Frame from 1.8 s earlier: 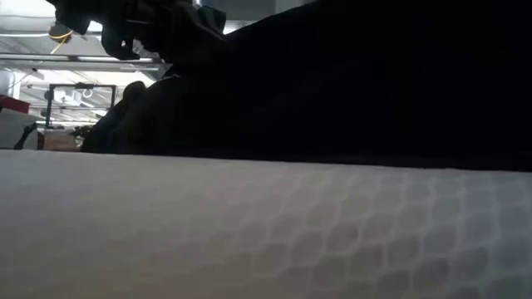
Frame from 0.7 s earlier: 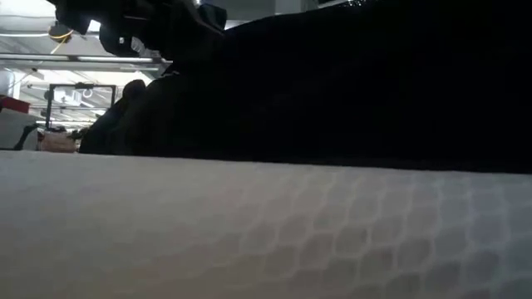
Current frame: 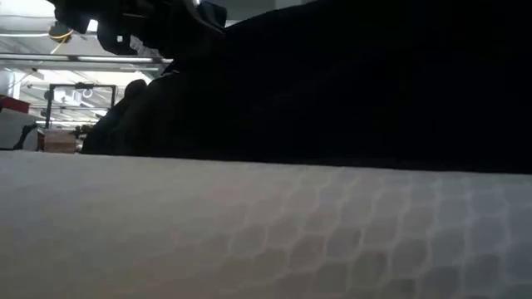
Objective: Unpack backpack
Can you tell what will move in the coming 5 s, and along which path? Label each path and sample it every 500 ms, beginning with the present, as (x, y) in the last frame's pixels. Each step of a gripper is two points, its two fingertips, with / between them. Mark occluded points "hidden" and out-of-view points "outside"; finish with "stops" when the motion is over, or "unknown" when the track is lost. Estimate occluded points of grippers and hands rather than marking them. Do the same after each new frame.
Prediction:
black backpack with white logo: (334, 110) (334, 114) (332, 112) (331, 111) (332, 110) (332, 105) (332, 100) (332, 96) (332, 97) (334, 98) (335, 101)
white mesh roll with orange trim: (267, 244) (267, 243) (278, 243) (288, 245) (288, 246) (285, 250) (283, 254) (281, 257) stops
left gripper: (229, 61)/(235, 51) (234, 71)/(240, 61) (229, 66)/(236, 56) (226, 63)/(233, 53) (229, 64)/(235, 54) (231, 52)/(239, 42) (234, 41)/(242, 31) (237, 29)/(245, 19) outside (258, 25)/(266, 15) (262, 37)/(270, 27)

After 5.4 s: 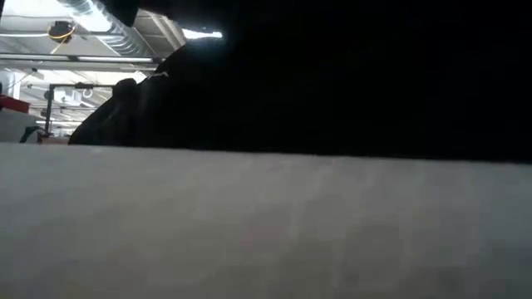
black backpack with white logo: (334, 104) (334, 108) (309, 120) (284, 133) (287, 130) (290, 130) (291, 133) (292, 133) (291, 133) (288, 133) (285, 134)
white mesh roll with orange trim: (280, 257) (287, 257) (274, 228) (262, 198) stops
left gripper: (262, 45)/(270, 35) (266, 58)/(274, 48) (263, 68)/(271, 61) (259, 78)/(268, 73) (257, 82)/(265, 75) (257, 85)/(265, 78) (260, 88)/(267, 80) stops
right gripper: outside outside outside (278, 82)/(288, 86) (297, 88)/(310, 91) (303, 89)/(318, 91) (296, 83)/(311, 86) (299, 82)/(315, 85) (309, 100)/(327, 103) (316, 125)/(336, 127) (309, 137)/(329, 140)

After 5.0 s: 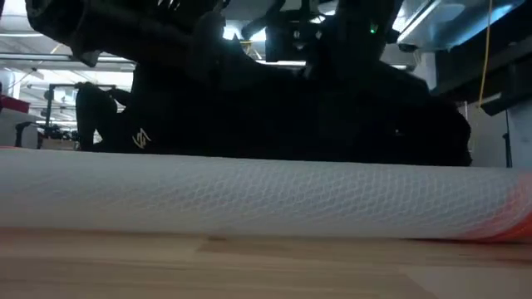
black backpack with white logo: (285, 134) (270, 132) (254, 131) (241, 127) (230, 122) (218, 116) (211, 113) (205, 111) (199, 110) stops
left gripper: (263, 91)/(269, 83) (262, 90)/(268, 81) (261, 88)/(267, 80) (260, 84)/(267, 76) (259, 76)/(266, 67) (258, 67)/(266, 59) (254, 63)/(263, 55) (250, 60)/(259, 52) (246, 57)/(254, 49) stops
right gripper: (309, 137)/(329, 140) (297, 141)/(316, 146) (286, 145)/(303, 152) (284, 149)/(300, 157) (296, 155)/(314, 163) (309, 161)/(327, 168) (305, 159)/(323, 167) (296, 156)/(313, 164) (288, 153)/(304, 161) (299, 137)/(316, 146) (304, 125)/(320, 134)

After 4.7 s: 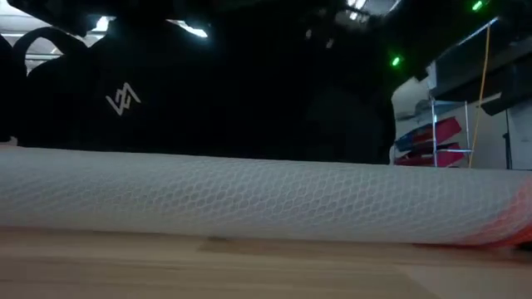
black backpack with white logo: (201, 108) (201, 110) (188, 111) (183, 111) (185, 111) (188, 110) (184, 111) (179, 112) stops
left gripper: (243, 56)/(251, 47) (245, 58)/(253, 50) (251, 64)/(259, 56) (252, 66)/(260, 57) (248, 64)/(256, 56) (245, 62)/(253, 54) (245, 62)/(253, 54) (246, 65)/(254, 57) (246, 71)/(254, 62) (245, 72)/(253, 63) (240, 66)/(248, 58)
right gripper: (308, 125)/(325, 134) (302, 125)/(318, 134) (280, 160)/(297, 169) (275, 163)/(292, 171) (291, 160)/(308, 168) (308, 150)/(326, 157) (296, 147)/(314, 155) (286, 152)/(303, 160) (286, 161)/(303, 170) (284, 159)/(301, 168) (310, 122)/(327, 130)

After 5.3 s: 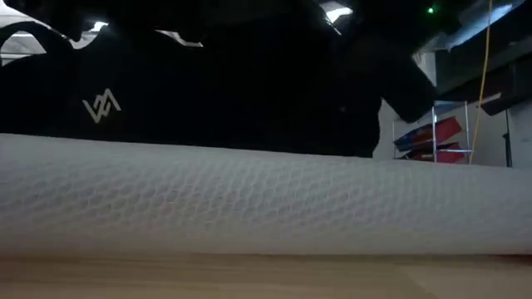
black backpack with white logo: (179, 110) (177, 115) (176, 120) (175, 125) (177, 124) (176, 122) (175, 121) (175, 121) (176, 121) (177, 122) (172, 117)
white mesh roll with orange trim: (256, 203) (256, 203) (256, 203) (256, 203) (255, 202) (255, 202) (255, 203) (256, 203) (257, 203) (262, 205) (270, 205)
left gripper: (237, 62)/(245, 54) (236, 70)/(244, 62) (234, 78)/(242, 69) (233, 86)/(241, 77) (239, 81)/(247, 73) (242, 78)/(250, 69) (243, 77)/(252, 69) (244, 77)/(252, 69) (245, 76)/(253, 68) (246, 77)/(255, 69) (244, 73)/(253, 65)
right gripper: (328, 96)/(345, 104) (317, 112)/(334, 120) (306, 129)/(323, 136) (294, 145)/(313, 153) (294, 155)/(309, 165) (285, 125)/(297, 138) (273, 114)/(285, 127) (270, 132)/(283, 144) (270, 151)/(283, 162) (274, 162)/(287, 173) (275, 165)/(289, 175)

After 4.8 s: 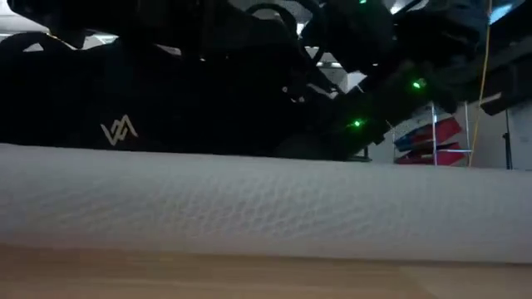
black backpack with white logo: (179, 122) (168, 113) (165, 103) (164, 94) (170, 98) (162, 93) (146, 100) (131, 113) (135, 115) (134, 114) (131, 111)
white mesh roll with orange trim: (267, 207) (272, 205) (274, 206) (274, 207) (276, 209) (277, 213) (275, 211) stops
left gripper: (248, 78)/(256, 70) (242, 68)/(250, 60) (240, 51)/(249, 42) (241, 32)/(250, 24) (246, 41)/(254, 32) (235, 28)/(244, 20) (226, 48)/(234, 40) (216, 79)/(224, 71) (220, 81)/(228, 73) (220, 80)/(228, 72) (218, 75)/(226, 66)
right gripper: (278, 167)/(291, 177) (280, 159)/(295, 169) (283, 142)/(298, 152) (281, 133)/(297, 143) (303, 150)/(320, 160) (318, 143)/(334, 153) (337, 145)/(357, 151) (305, 144)/(324, 152) (283, 124)/(299, 137) (266, 101)/(277, 117) (254, 96)/(265, 111)

